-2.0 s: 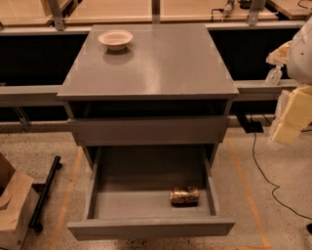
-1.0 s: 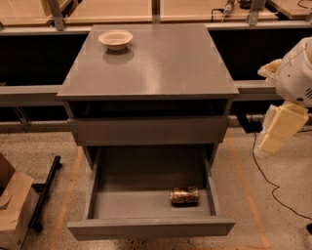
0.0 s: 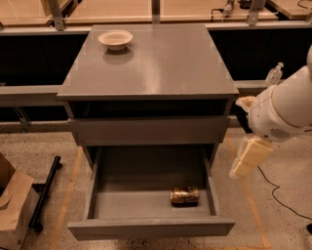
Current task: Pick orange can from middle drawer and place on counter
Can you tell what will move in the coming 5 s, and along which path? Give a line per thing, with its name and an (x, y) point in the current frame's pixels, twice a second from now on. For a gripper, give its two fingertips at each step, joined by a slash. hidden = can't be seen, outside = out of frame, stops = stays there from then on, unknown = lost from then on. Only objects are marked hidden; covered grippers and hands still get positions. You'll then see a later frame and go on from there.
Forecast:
robot gripper with cream fingers: (235, 177)/(237, 102) (228, 182)/(229, 111) (221, 187)/(220, 119) (215, 192)/(213, 127) (209, 194)/(209, 135) (207, 197)/(208, 140) (199, 198)/(203, 144) (192, 198)/(195, 148) (184, 199)/(188, 153) (183, 205)/(187, 162) (181, 208)/(187, 173)

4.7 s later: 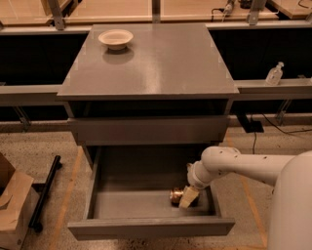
orange can: (184, 195) (184, 196) (185, 193) (185, 187) (186, 181) (200, 161) (214, 141) (220, 135) (221, 120) (221, 100) (216, 81)
robot gripper with cream fingers: (183, 207)/(188, 166) (181, 208)/(186, 176) (181, 204)/(186, 178) (182, 197)/(186, 175) (183, 189)/(186, 172) (198, 170)/(199, 152) (213, 151)/(212, 131) (219, 146)/(217, 125) (219, 132)/(218, 110) (219, 111)/(217, 89) (215, 92)/(212, 70)

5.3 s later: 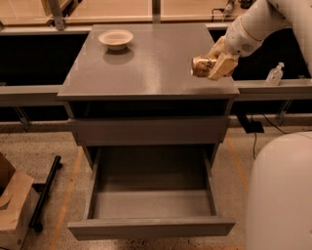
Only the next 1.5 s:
orange can: (212, 66) (205, 50) (197, 45) (195, 53)
robot gripper with cream fingers: (211, 79)/(207, 56) (205, 64)/(202, 39) (197, 60)/(195, 34) (194, 66)/(193, 43)

